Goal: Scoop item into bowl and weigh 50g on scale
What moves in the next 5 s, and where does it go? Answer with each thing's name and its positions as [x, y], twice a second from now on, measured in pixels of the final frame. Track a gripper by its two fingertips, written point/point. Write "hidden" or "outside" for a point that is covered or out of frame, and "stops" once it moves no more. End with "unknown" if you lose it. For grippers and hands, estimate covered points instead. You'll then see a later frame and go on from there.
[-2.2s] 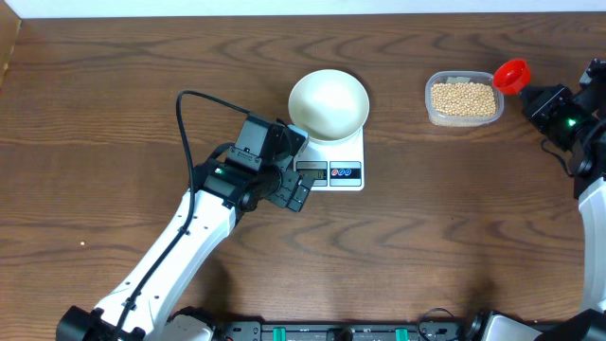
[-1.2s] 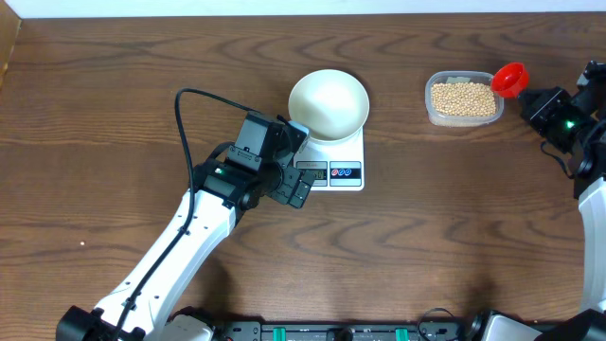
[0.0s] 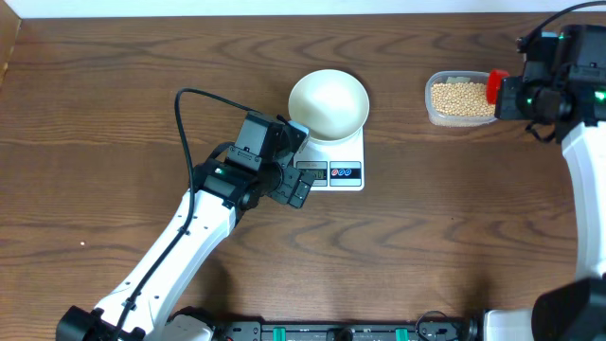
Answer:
red measuring scoop: [499, 88] [495, 89] [491, 92] [482, 93] [471, 95] [468, 97] [475, 98] [482, 93] [488, 83] [473, 74] [437, 65]
robot's right gripper: [503, 94]/[503, 94] [498, 89]/[498, 89] [497, 91]/[497, 91] [488, 102]/[488, 102] [464, 108]/[464, 108] [463, 108]/[463, 108] [488, 107]/[488, 107] [496, 98]/[496, 98] [506, 92]/[506, 92] [503, 86]/[503, 86] [455, 74]/[455, 74]

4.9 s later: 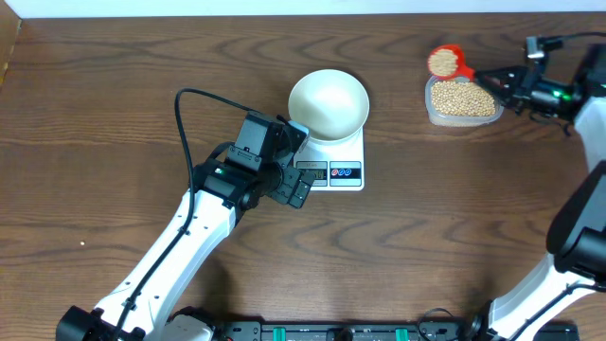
red measuring scoop: [451, 63] [380, 71] [344, 83] [332, 88] [359, 76] [404, 57] [445, 54] [461, 92] [461, 99] [461, 99] [469, 99]
robot's right gripper: [470, 76]/[470, 76] [400, 78]/[400, 78] [359, 91]/[359, 91] [347, 97]/[347, 97] [346, 82]/[346, 82] [352, 90]/[352, 90] [463, 76]/[463, 76] [461, 108]/[461, 108] [470, 104]/[470, 104] [451, 107]/[451, 107] [480, 103]/[480, 103]

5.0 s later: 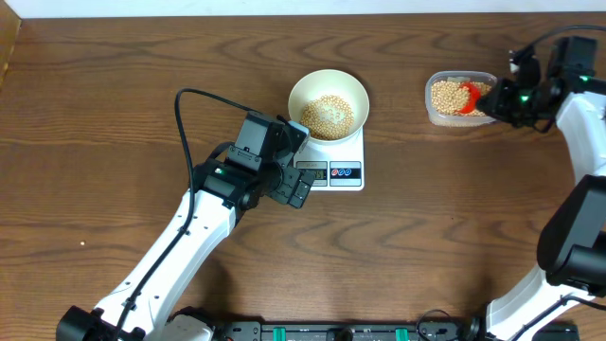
red measuring scoop: [469, 99] [479, 89] [470, 80] [428, 73] [369, 77] [337, 85] stops
robot's right gripper: [480, 103]/[480, 103] [494, 97]/[494, 97] [491, 90]/[491, 90] [447, 83]/[447, 83] [379, 84]/[379, 84] [349, 95]/[349, 95] stops

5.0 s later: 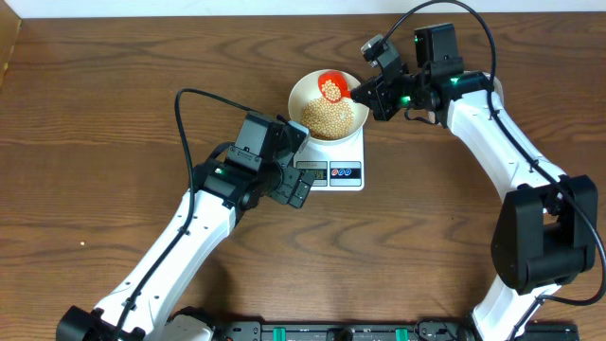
red measuring scoop: [335, 87] [331, 89] [331, 89] [331, 89] [332, 89] [333, 88] [334, 87] [335, 81] [342, 76] [341, 77] [338, 81]
robot's right gripper: [353, 95]/[353, 95] [349, 97]/[349, 97] [349, 96]/[349, 96] [349, 97]/[349, 97] [349, 97]/[349, 97] [349, 97]/[349, 97] [350, 96]/[350, 96] [355, 89]/[355, 89] [361, 84]/[361, 84] [361, 84]/[361, 84] [352, 93]/[352, 93]

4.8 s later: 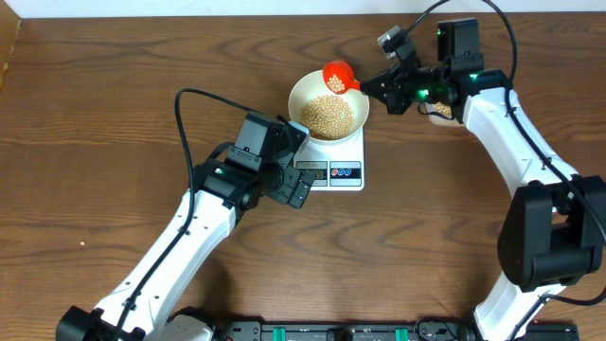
red measuring scoop: [342, 78] [333, 85] [334, 85] [335, 86] [334, 88] [339, 84] [348, 73] [373, 53] [400, 37] [457, 29] [489, 58]
robot's right gripper: [361, 87]/[361, 87] [353, 93]/[353, 93] [354, 93]/[354, 93] [353, 94]/[353, 94] [351, 96]/[351, 96] [356, 91]/[356, 91] [370, 81]/[370, 81] [389, 62]/[389, 62] [426, 51]/[426, 51] [482, 46]/[482, 46] [505, 70]/[505, 70]

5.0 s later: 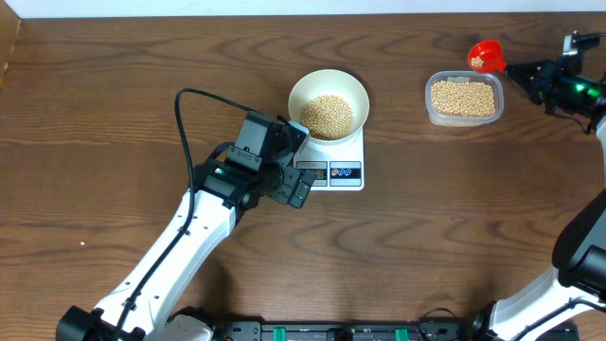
red measuring scoop: [489, 58] [434, 78] [458, 84] [480, 89] [486, 89] hidden hidden [374, 23] [354, 51] [339, 86] [337, 90]
robot's right gripper: [505, 70]/[505, 70] [448, 87]/[448, 87] [467, 88]/[467, 88] [487, 97]/[487, 97] [484, 97]/[484, 97] [480, 84]/[480, 84] outside [379, 49]/[379, 49] [362, 66]/[362, 66] [355, 94]/[355, 94] [348, 101]/[348, 101]

